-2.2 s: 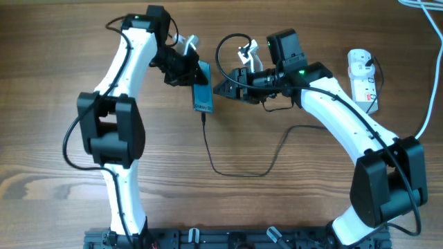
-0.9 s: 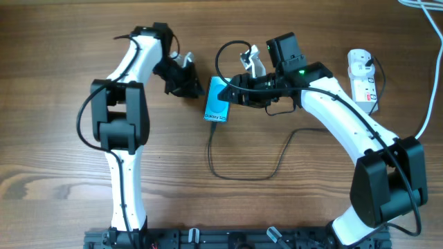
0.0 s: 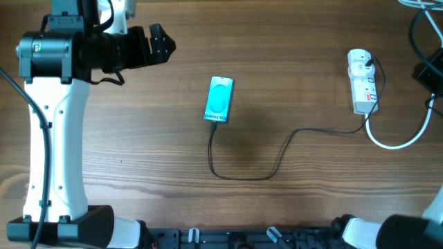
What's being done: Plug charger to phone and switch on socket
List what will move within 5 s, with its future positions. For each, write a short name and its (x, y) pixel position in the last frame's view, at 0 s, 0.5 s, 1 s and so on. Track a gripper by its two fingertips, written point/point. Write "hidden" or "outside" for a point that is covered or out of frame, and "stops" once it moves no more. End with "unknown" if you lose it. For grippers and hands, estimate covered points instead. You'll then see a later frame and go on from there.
robot's right gripper: (419, 66)/(419, 66) (425, 79)/(426, 79) (398, 81)/(398, 81) (380, 93)/(380, 94) (376, 89)/(376, 89) (376, 89)/(376, 89) (372, 81)/(373, 81) (383, 68)/(384, 68) (378, 75)/(378, 76) (374, 78)/(374, 78) (372, 78)/(372, 78)

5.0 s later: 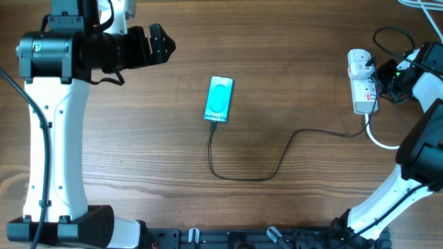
robot's right gripper: (372, 78)/(372, 78) (370, 80)/(370, 80) (391, 91)/(391, 91) (374, 29)/(374, 29) (365, 111)/(365, 111) (355, 147)/(405, 148) (339, 123)/(385, 120) (317, 123)/(356, 116) (316, 128)/(352, 126) stops

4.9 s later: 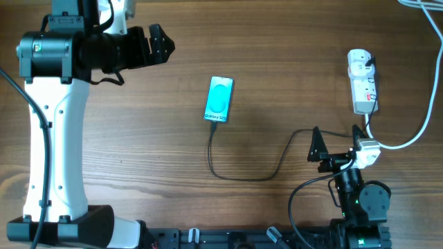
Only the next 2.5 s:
robot's left gripper: (138, 54)/(173, 46) (129, 72)/(166, 66) (125, 124)/(160, 123) (127, 130)/(162, 131) (122, 133)/(157, 132) (122, 133)/(157, 132)

